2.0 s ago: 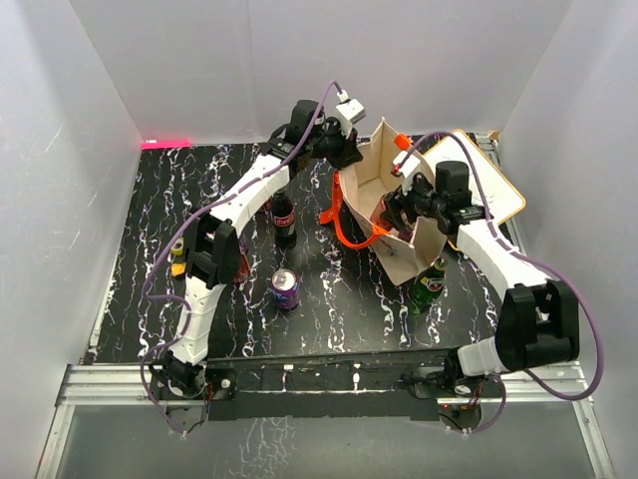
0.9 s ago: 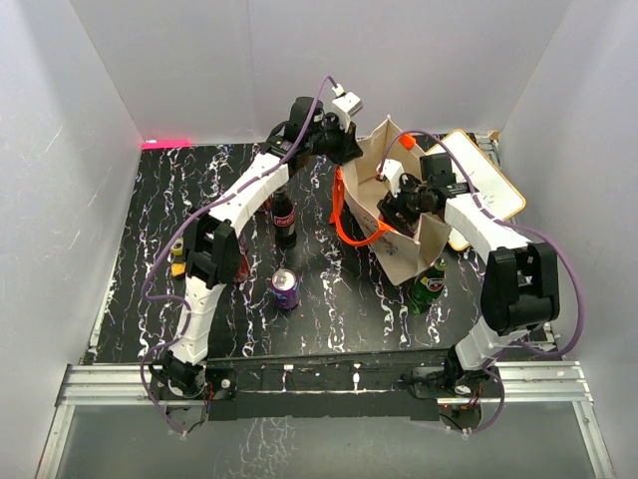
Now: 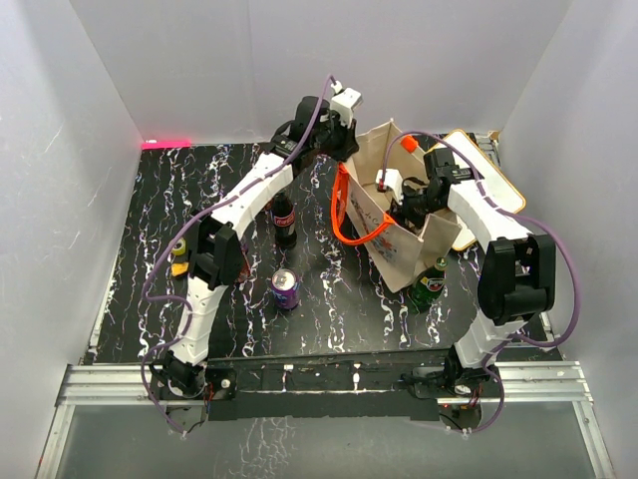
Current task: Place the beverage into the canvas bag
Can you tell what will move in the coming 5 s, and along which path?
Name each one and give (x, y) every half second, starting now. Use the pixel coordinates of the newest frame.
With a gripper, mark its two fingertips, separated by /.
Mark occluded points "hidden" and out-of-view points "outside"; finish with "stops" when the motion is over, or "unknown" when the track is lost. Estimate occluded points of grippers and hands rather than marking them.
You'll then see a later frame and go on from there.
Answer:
robot's right gripper: (389, 238)/(395, 217) (391, 244)/(392, 222) (391, 252)/(388, 228) (387, 256)/(381, 231) (386, 258)/(379, 233) (386, 258)/(379, 234) (386, 259)/(379, 233) (386, 262)/(379, 232) (385, 261)/(378, 229) (380, 252)/(378, 219) (374, 227)/(380, 193)

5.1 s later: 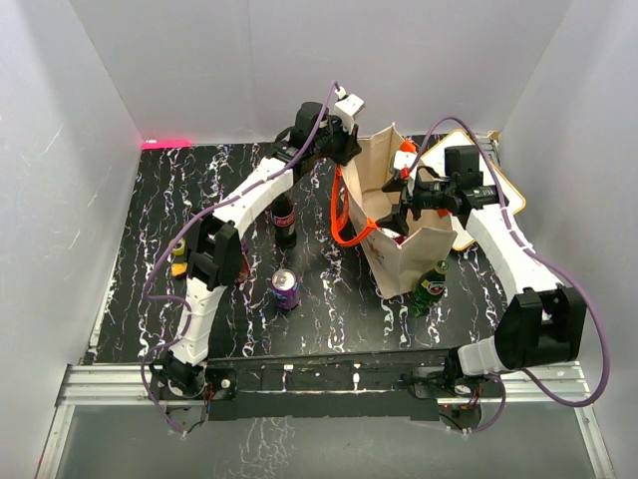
robot's left gripper: (360, 149)/(361, 151) (359, 148)/(362, 151) (355, 143)/(371, 153) (354, 137)/(377, 151) (354, 127)/(378, 142) (360, 133)/(383, 150) (361, 137)/(384, 155) stops
robot's right gripper: (374, 222)/(382, 189) (381, 199)/(399, 167) (398, 204)/(425, 173) (421, 239)/(453, 212) (429, 271)/(459, 253) (428, 280)/(455, 265) (429, 279)/(452, 266) (431, 275)/(451, 264) (429, 271)/(448, 259) (432, 269)/(446, 261) (431, 276)/(448, 266)

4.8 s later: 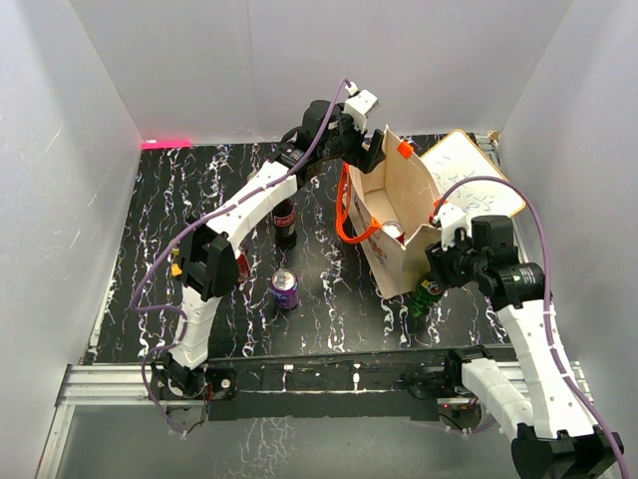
green glass bottle: (430, 287) (430, 287) (430, 287) (430, 287) (438, 284) (472, 258) (476, 191) (441, 164) (411, 158) (396, 177) (396, 188)
robot's left gripper: (363, 139)/(385, 157) (363, 139)/(386, 158) (364, 140)/(387, 159) (365, 140)/(388, 159) (365, 140)/(387, 159) (366, 141)/(389, 159) (373, 140)/(396, 161) (372, 136)/(395, 157) (354, 121)/(381, 142) (341, 144)/(364, 158) (353, 154)/(367, 162)
robot's right gripper: (432, 273)/(448, 263) (430, 277)/(448, 267) (431, 276)/(449, 267) (433, 271)/(448, 264) (440, 273)/(451, 268) (478, 244)/(492, 239) (480, 151)/(496, 146) (452, 104)/(466, 99) (404, 120)/(417, 114) (392, 149)/(403, 144) (392, 160)/(403, 153)

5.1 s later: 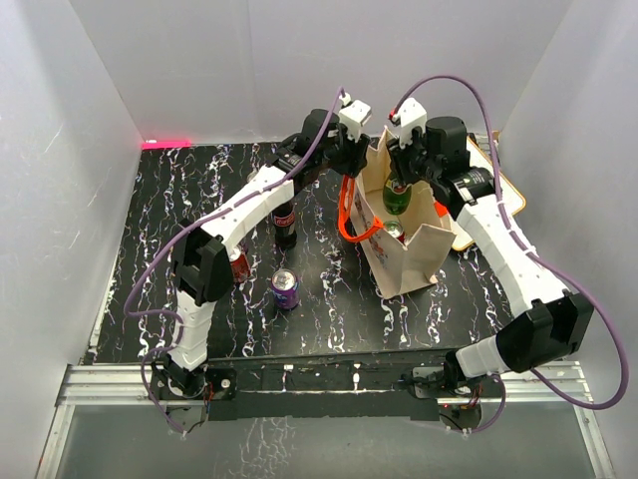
green glass bottle: (398, 190) (410, 205) (407, 216) (405, 224) (408, 225) (402, 205) (396, 207) (402, 221) (408, 221) (410, 213) (402, 219)
red soda can: (393, 235) (391, 235) (388, 239) (388, 242) (391, 242) (391, 238) (391, 237) (390, 240) (390, 237) (390, 236) (380, 239)
robot's left gripper: (354, 156)/(366, 163) (361, 164)/(362, 165) (367, 169)/(368, 170) (367, 169)/(368, 170) (371, 167)/(371, 168) (365, 167)/(366, 168) (365, 167)/(366, 168) (364, 165)/(365, 166) (360, 162)/(361, 163) (357, 161)/(358, 162) (352, 159)/(353, 160)
robot's right gripper: (393, 163)/(404, 157) (406, 186)/(417, 179) (404, 209)/(414, 202) (407, 210)/(417, 203) (409, 213)/(419, 206) (402, 187)/(412, 181) (393, 191)/(402, 184) (401, 211)/(409, 204) (413, 213)/(421, 205) (416, 203)/(424, 194) (403, 210)/(409, 202)

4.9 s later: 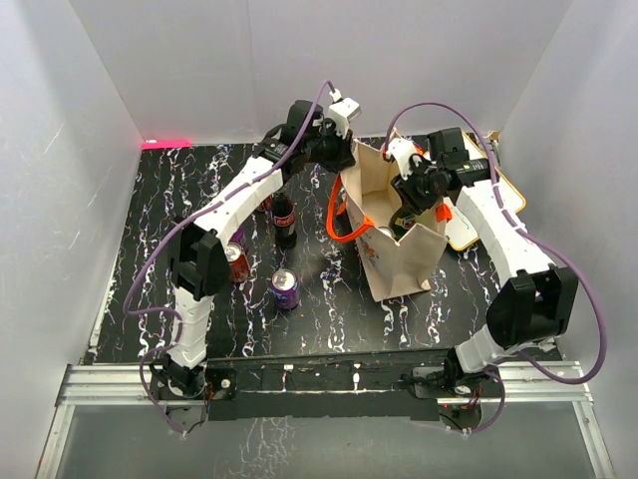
canvas bag with orange handles: (393, 217) (385, 217) (378, 220) (376, 223) (376, 226) (376, 229) (376, 235) (374, 242) (373, 247) stops
green glass bottle: (403, 219) (398, 221) (394, 230) (391, 237) (390, 240) (390, 243) (389, 248) stops
red soda can: (383, 238) (374, 239) (366, 242) (361, 245) (359, 246) (359, 248) (360, 250) (358, 255) (354, 263) stops
robot's left gripper: (353, 161)/(354, 161) (350, 157)/(351, 157) (351, 156)/(352, 157) (351, 151)/(359, 156) (342, 156)/(356, 177) (356, 199)/(356, 232) (363, 245)/(360, 258) (347, 264)/(347, 266) (339, 288)/(338, 290) (338, 297)/(337, 298) (340, 300)/(336, 303)
robot's right gripper: (404, 207)/(411, 198) (400, 208)/(405, 199) (395, 221)/(399, 212) (387, 229)/(392, 221) (385, 229)/(392, 222) (385, 229)/(392, 222) (386, 238)/(393, 231) (390, 232)/(398, 226) (386, 235)/(393, 227) (385, 239)/(390, 230) (388, 245)/(391, 235)

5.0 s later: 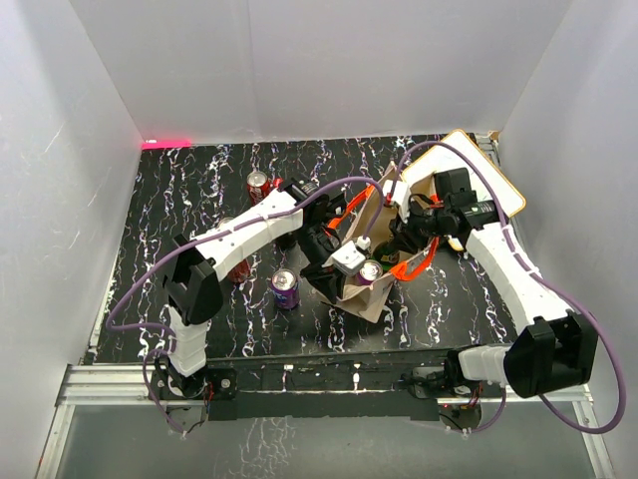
red soda can: (352, 266) (352, 266) (352, 267) (352, 267) (353, 266) (353, 264) (356, 261) (361, 255) (364, 251) stops
robot's left gripper: (340, 300)/(336, 303) (339, 298)/(336, 301) (340, 296)/(336, 299) (344, 289)/(332, 300) (351, 279)/(333, 298) (355, 274)/(333, 298) (359, 258)/(337, 289) (362, 238)/(345, 274) (345, 189)/(351, 231) (262, 143)/(292, 157) (267, 169)/(293, 177)
robot's right gripper: (388, 245)/(391, 235) (382, 248)/(385, 238) (381, 251)/(383, 241) (383, 258)/(386, 247) (380, 266)/(386, 245) (375, 258)/(386, 229) (371, 245)/(385, 217) (370, 230)/(388, 205) (364, 199)/(386, 176) (364, 180)/(387, 161) (363, 173)/(388, 155)

